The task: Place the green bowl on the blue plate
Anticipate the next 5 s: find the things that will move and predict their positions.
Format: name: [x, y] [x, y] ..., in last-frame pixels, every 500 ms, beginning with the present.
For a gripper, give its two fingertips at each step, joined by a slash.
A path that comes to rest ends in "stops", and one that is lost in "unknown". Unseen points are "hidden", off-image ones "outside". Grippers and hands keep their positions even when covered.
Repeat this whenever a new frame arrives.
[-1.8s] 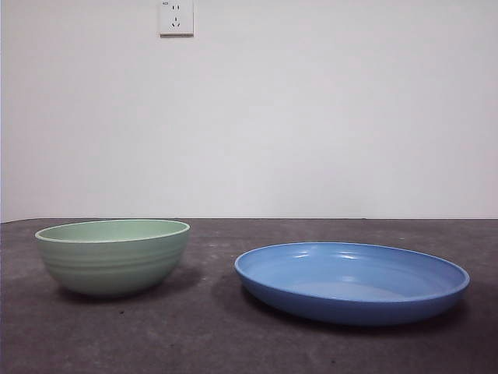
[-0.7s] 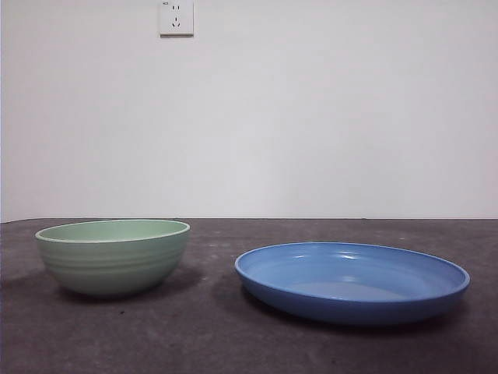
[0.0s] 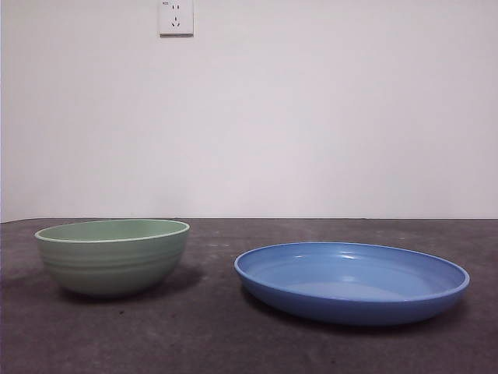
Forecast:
green bowl: [112, 257] [112, 257] [112, 257] [112, 257] [112, 257] [112, 257] [112, 257] [109, 256] [120, 226] [188, 183] [287, 186]
left gripper: outside outside [0, 75]/[67, 21] [0, 99]/[57, 44] [2, 156]/[75, 117] [5, 215]/[89, 188] [13, 259]/[86, 240] [34, 255]/[67, 249] [58, 216]/[70, 215] [126, 171]/[138, 168] [222, 176]/[234, 172]

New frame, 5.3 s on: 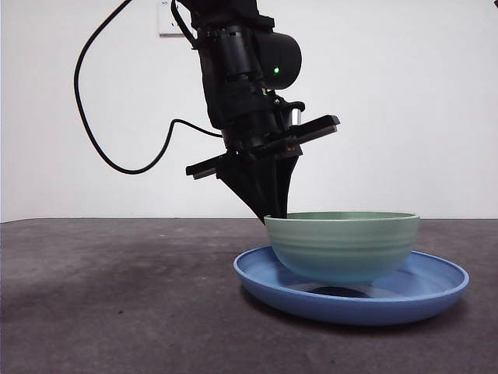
left gripper: [270, 229]/[282, 227] [266, 230]/[284, 227] [251, 200]/[303, 187] [218, 76]/[289, 38] outside outside outside outside outside outside outside
right gripper: outside outside outside outside outside outside outside outside [426, 92]/[493, 140] [419, 191]/[471, 234] [422, 252]/[450, 274]

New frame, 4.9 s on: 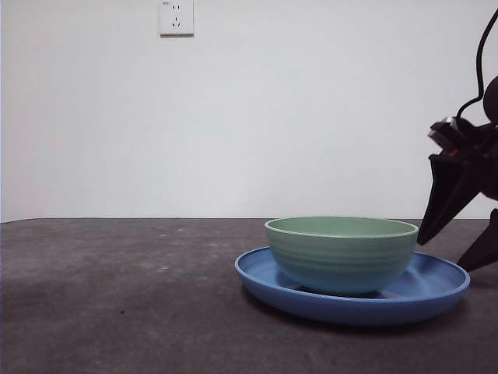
green bowl: [342, 254] [346, 251] [313, 221] [231, 230] [237, 249] stops
blue plate: [352, 283] [356, 280] [320, 249] [234, 260] [239, 277] stops
right gripper: [420, 244]/[453, 271] [429, 283]/[438, 286] [392, 243]/[401, 246] [317, 252]/[326, 252] [311, 262]/[336, 268] [326, 190]/[375, 220] [359, 55]/[429, 103] outside outside outside outside

